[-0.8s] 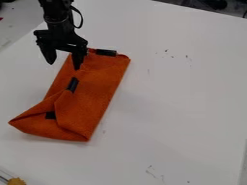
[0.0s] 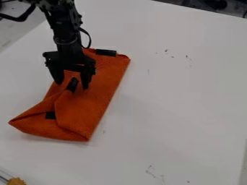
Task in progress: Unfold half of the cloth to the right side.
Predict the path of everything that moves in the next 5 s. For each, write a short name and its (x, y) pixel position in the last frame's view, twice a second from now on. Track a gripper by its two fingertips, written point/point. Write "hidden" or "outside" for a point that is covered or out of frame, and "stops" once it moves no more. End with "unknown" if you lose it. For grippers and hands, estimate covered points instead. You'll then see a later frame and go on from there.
orange cloth: (77, 98) (77, 98) (82, 97) (90, 96) (95, 96) (92, 97) (92, 97) (92, 97) (92, 97) (92, 97) (94, 97)
black robot gripper: (59, 85)/(85, 89) (67, 90)/(77, 91) (79, 88)/(84, 89) (96, 90)/(101, 91) (102, 93)/(116, 96) (96, 86)/(121, 92) (97, 79)/(125, 87) (98, 77)/(126, 84) (95, 84)/(123, 89) (103, 88)/(112, 90) (108, 87)/(112, 88)

